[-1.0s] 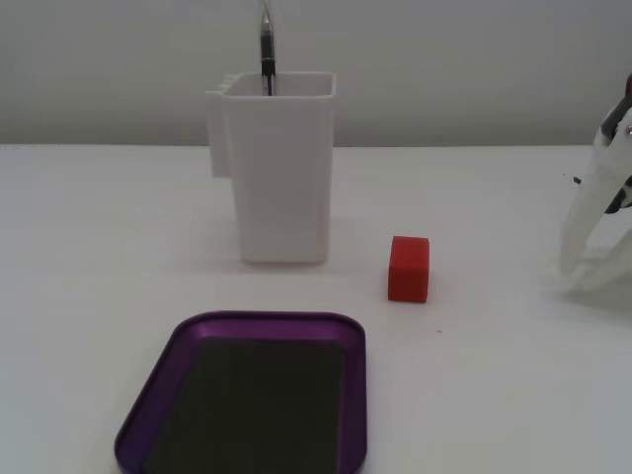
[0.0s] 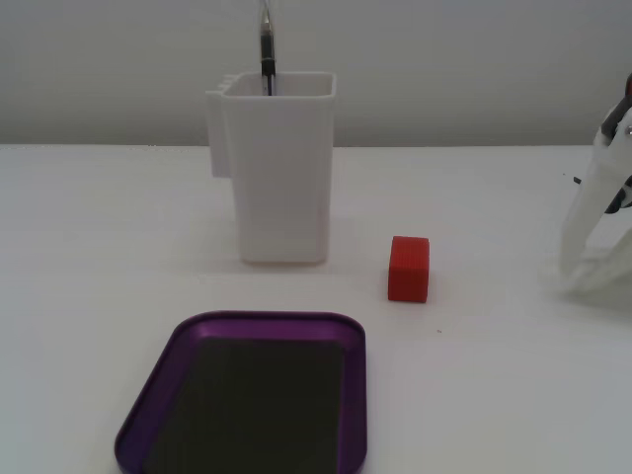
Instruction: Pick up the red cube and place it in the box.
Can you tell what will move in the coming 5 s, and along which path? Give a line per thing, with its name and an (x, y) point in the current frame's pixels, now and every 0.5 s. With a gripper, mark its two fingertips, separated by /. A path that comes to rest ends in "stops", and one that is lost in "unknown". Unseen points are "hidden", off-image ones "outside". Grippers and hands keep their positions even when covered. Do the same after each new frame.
white robot gripper: (565, 275)/(577, 289) (565, 275)/(577, 289) (565, 275)/(577, 289) (565, 275)/(577, 289) (569, 279)/(584, 296) (547, 255)/(572, 278) (482, 175)/(527, 204) (384, 203)/(500, 226) (376, 263)/(479, 275) (363, 264)/(464, 279) (375, 279)/(467, 289)

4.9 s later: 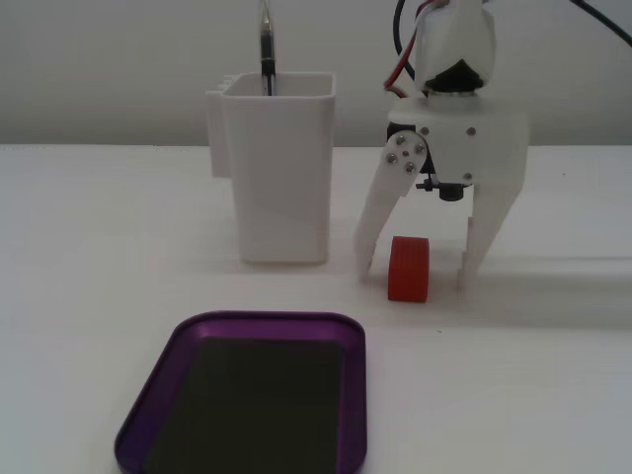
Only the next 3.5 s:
red cube: (409, 269) (460, 261) (542, 268) (472, 342) (322, 356) (312, 350) (309, 358) (306, 367)
white robot gripper: (361, 279)/(461, 291) (427, 276)/(491, 277) (502, 288)/(564, 278) (411, 356)/(515, 339) (284, 367)/(354, 378) (275, 359)/(345, 373) (323, 196)/(391, 224) (371, 33)/(438, 75)

